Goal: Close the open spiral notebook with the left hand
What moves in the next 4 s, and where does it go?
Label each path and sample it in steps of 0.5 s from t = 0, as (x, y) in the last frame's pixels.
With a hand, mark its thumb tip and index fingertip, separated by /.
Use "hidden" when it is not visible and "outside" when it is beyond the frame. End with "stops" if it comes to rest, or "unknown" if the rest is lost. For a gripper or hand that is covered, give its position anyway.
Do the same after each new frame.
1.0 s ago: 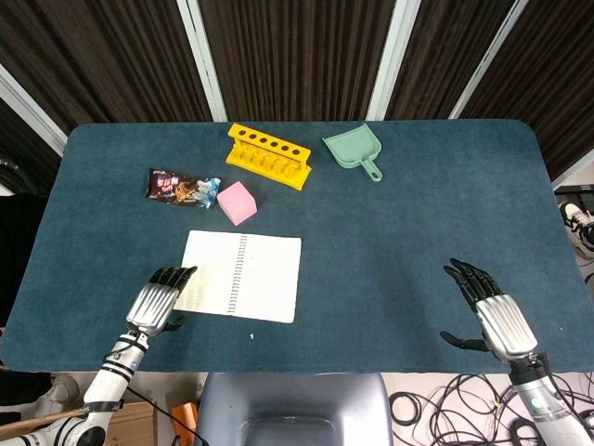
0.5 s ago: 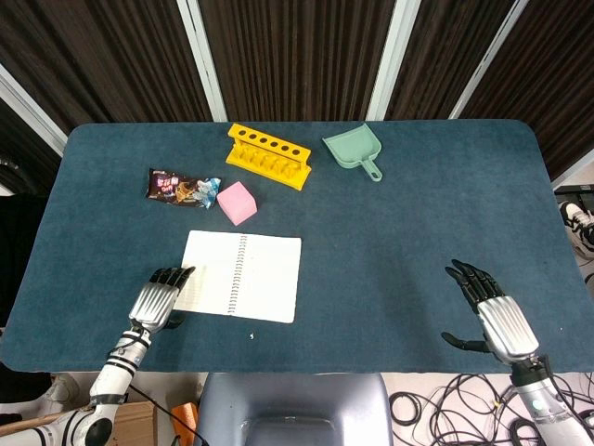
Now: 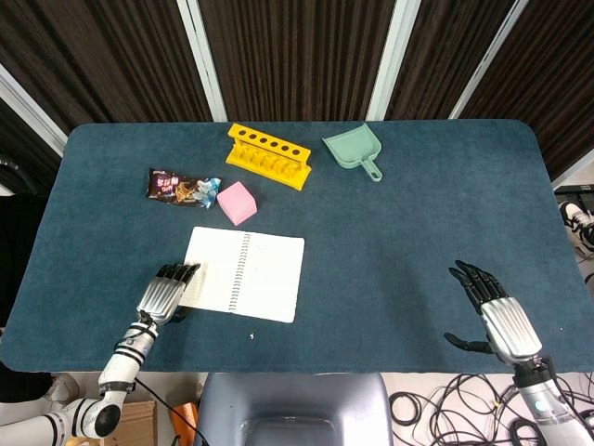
spiral notebook with tan cover: (241, 274) (245, 271) (251, 268) (247, 278) (264, 277) (274, 273) (279, 271) stops
left robot hand: (189, 308)/(200, 264) (198, 301)/(212, 264) (206, 287)/(216, 267) (208, 297)/(220, 284) (247, 306)/(273, 276) (275, 303)/(300, 271) (288, 294)/(306, 257) (284, 283)/(296, 245) (271, 287)/(276, 261)

